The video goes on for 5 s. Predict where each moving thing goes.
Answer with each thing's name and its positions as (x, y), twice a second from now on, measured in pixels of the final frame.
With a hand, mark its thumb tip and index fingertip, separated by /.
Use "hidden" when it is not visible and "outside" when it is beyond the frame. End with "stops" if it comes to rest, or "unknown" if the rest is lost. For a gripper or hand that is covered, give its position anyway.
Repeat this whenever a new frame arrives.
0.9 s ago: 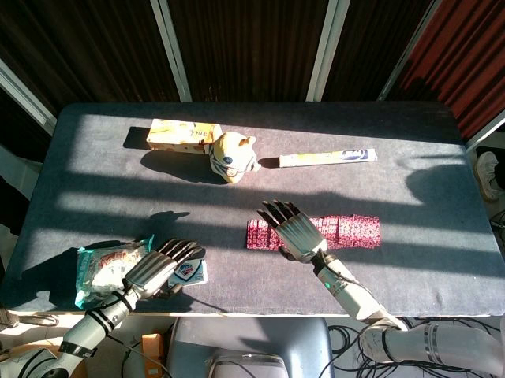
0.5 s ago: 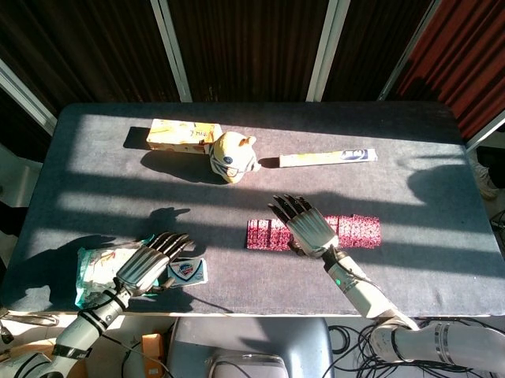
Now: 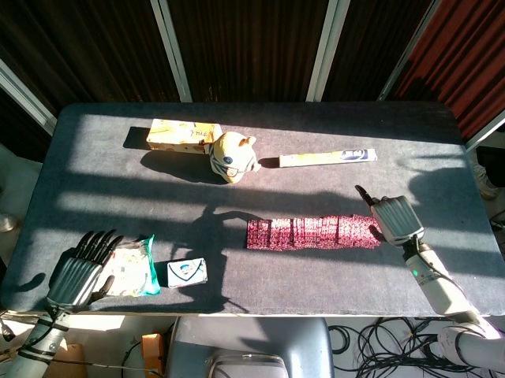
red patterned playing card: (370, 232) (370, 232) (370, 232) (372, 234) (381, 244) (390, 255) (396, 264) stops
red patterned playing card: (364, 232) (364, 232) (364, 232) (364, 232) (364, 232) (364, 232) (364, 232) (364, 232) (369, 232) (396, 224) (404, 224)
left robot hand: (112, 276)/(122, 236) (88, 307)/(94, 267) (89, 307)/(95, 266) (86, 307)/(91, 266) (85, 308)/(90, 267) (84, 309)/(90, 268) (84, 308)/(91, 267) (83, 306)/(88, 265) (83, 306)/(88, 265) (84, 305)/(89, 265) (84, 302)/(87, 260)
right robot hand: (371, 227)/(357, 186) (383, 236)/(372, 214) (381, 245)/(370, 225) (382, 252)/(371, 231) (396, 265)/(385, 246) (408, 277)/(396, 259) (406, 270)/(390, 242) (376, 252)/(361, 228) (378, 253)/(365, 229) (403, 246)/(391, 220) (406, 236)/(394, 208)

